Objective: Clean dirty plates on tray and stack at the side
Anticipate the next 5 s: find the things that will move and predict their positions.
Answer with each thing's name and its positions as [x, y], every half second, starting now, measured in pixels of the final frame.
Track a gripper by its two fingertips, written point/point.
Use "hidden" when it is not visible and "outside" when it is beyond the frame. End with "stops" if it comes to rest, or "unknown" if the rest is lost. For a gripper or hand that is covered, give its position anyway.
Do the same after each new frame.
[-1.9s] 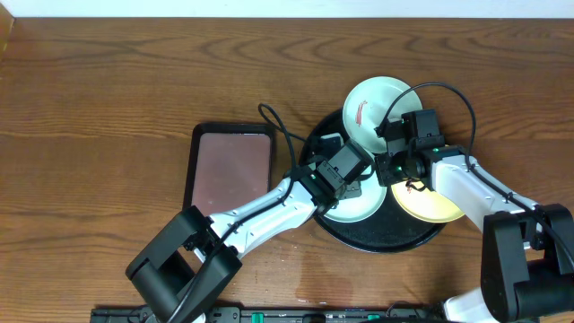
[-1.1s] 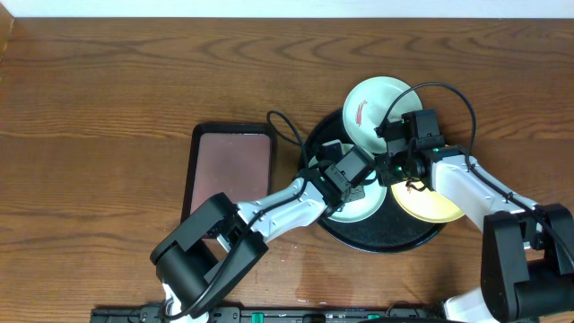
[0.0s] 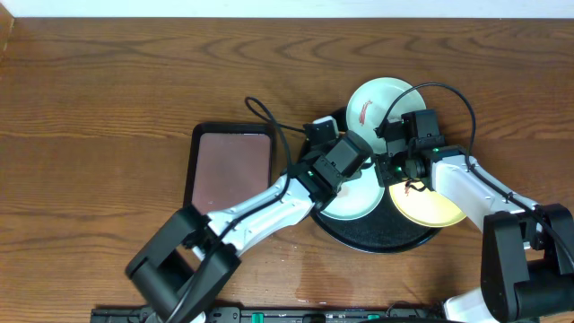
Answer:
orange sponge: hidden hidden hidden hidden hidden [323, 155] hidden [338, 189] hidden hidden [207, 161]
robot's left gripper: [339, 156]/[341, 155] [336, 170]/[337, 169] [305, 173]/[307, 173] [331, 148]/[333, 148] [331, 172]/[333, 172] [304, 172]/[306, 171] [338, 170]/[341, 169] [332, 191]/[334, 190] [301, 186]/[303, 186] [245, 157]/[247, 156] [193, 162]/[195, 161]
robot's right gripper: [380, 168]/[380, 168] [380, 168]/[380, 168] [379, 169]/[379, 169] [379, 169]/[379, 169] [379, 169]/[379, 169] [379, 169]/[379, 169] [379, 169]/[379, 169] [379, 169]/[379, 169] [378, 170]/[378, 170] [378, 164]/[378, 164] [395, 154]/[395, 154]

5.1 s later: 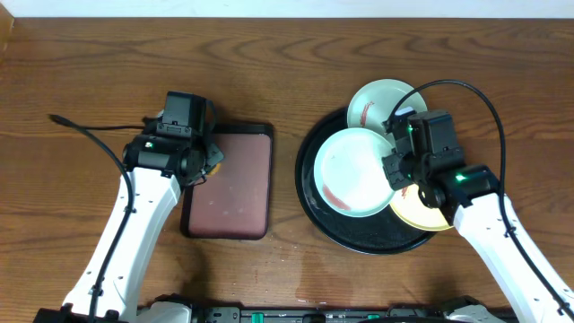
mint green plate: [355, 172] [345, 186] [343, 188] [343, 188] [342, 187] [337, 184] [344, 179] [354, 167] [355, 156] [361, 151] [368, 146]
yellow plate: [428, 193] [428, 193] [428, 193] [428, 193] [427, 194] [421, 202] stops
orange sponge: [207, 161] [247, 158] [300, 160] [330, 168] [335, 174] hidden hidden hidden hidden hidden hidden
robot's left gripper: [201, 161]/[202, 160] [241, 161]/[242, 160] [299, 163]/[301, 162] [338, 169]/[339, 169] [320, 174]/[321, 173] [288, 159]/[290, 158] [225, 159]/[226, 158] [200, 166]/[201, 165] [197, 172]/[199, 171] stops
robot's right gripper: [394, 156]/[394, 156] [379, 173]/[379, 173] [378, 171]/[378, 171] [376, 170]/[376, 170] [377, 171]/[377, 171] [373, 173]/[373, 173] [379, 166]/[379, 166] [383, 143]/[383, 143] [370, 136]/[370, 136] [375, 128]/[375, 128] [379, 124]/[379, 124]

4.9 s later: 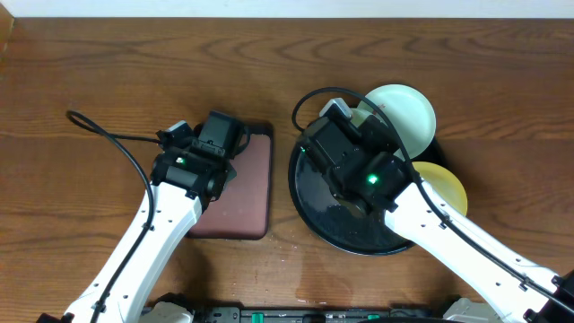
mint green plate: [366, 146] [375, 145] [370, 144] [405, 131] [404, 153] [395, 163] [394, 164] [394, 152] [409, 127] [449, 123] [483, 130]
robot's left gripper: [197, 175]/[199, 174] [199, 174]/[200, 173] [199, 174]/[201, 173] [199, 174]/[201, 173] [200, 173]/[202, 172] [200, 173]/[202, 172] [203, 171]/[205, 170] stops
robot's right gripper: [379, 126]/[379, 126] [381, 117]/[381, 117] [374, 116]/[374, 116] [435, 105]/[435, 105] [524, 106]/[528, 109] [438, 123]/[460, 128] [424, 148]/[448, 151] [433, 150]/[433, 150] [438, 134]/[438, 134] [515, 129]/[515, 129] [512, 136]/[520, 145]

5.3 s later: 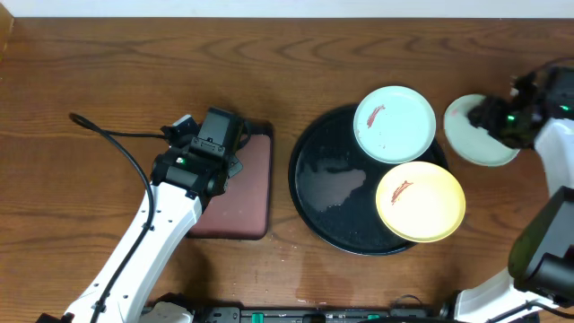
mint green plate: [483, 130] [481, 131] [450, 102] [452, 104] stops
mint green plate: [395, 125] [395, 125] [387, 124] [387, 124] [387, 124] [387, 124] [387, 124] [387, 125] [380, 129] [361, 140] [346, 154]
robot's right gripper: [466, 114]/[490, 127] [413, 120]/[446, 126] [414, 123]/[425, 124] [421, 131]/[445, 134] [425, 112]/[456, 118] [420, 133]/[436, 138] [415, 137]/[426, 140] [418, 139]/[432, 142] [418, 143]/[427, 145] [402, 141]/[402, 141] [372, 156]/[372, 156]

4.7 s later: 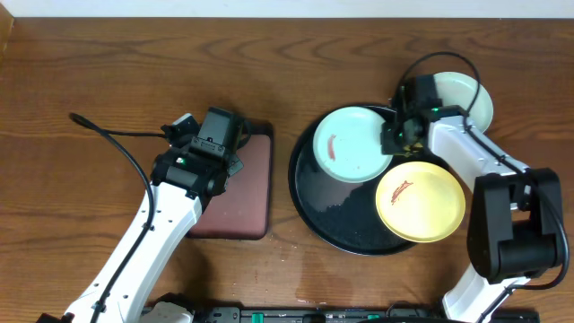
mint green plate: [353, 144] [341, 160] [335, 167] stops
orange sponge: hidden [249, 156] [283, 152] [330, 148] hidden hidden hidden hidden hidden [320, 142] [305, 140]
robot's left gripper: [208, 164]/[210, 163] [221, 160]/[222, 159] [285, 152]/[286, 152] [327, 152]/[328, 152] [329, 161]/[330, 161] [299, 168]/[300, 168] [320, 155]/[321, 154] [329, 172]/[331, 171] [312, 184]/[314, 183] [297, 157]/[298, 156] [323, 166]/[324, 165]
robot's right gripper: [389, 145]/[389, 145] [372, 159]/[372, 159] stops

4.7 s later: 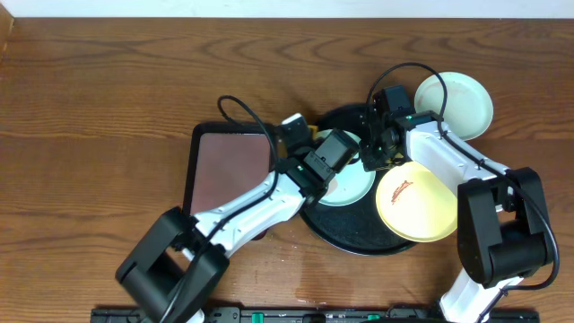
mint green plate: [335, 167] [336, 165] [337, 164] [339, 158] [344, 139] [344, 139] [340, 151] [338, 158] [338, 158] [341, 150] [348, 129]
orange sponge: [320, 142] [295, 139] [270, 136] [250, 134] hidden [244, 168] [299, 156] [347, 164] [343, 170] hidden hidden
robot's left gripper: [313, 150]/[314, 149] [319, 169]/[321, 168] [295, 170]/[296, 169] [212, 151]/[214, 150] [201, 169]/[203, 168] [224, 166]/[225, 165] [282, 152]/[283, 151] [343, 164]/[345, 163] [327, 178]/[328, 178] [280, 146]/[281, 145] [208, 163]/[209, 162]
robot's right gripper: [372, 160]/[372, 160] [372, 160]/[372, 160] [372, 160]/[372, 160] [376, 141]/[376, 141] [382, 119]/[382, 119] [382, 142]/[382, 142] [375, 156]/[375, 156] [374, 156]/[374, 156] [374, 156]/[374, 156] [374, 156]/[374, 156] [385, 124]/[385, 124]

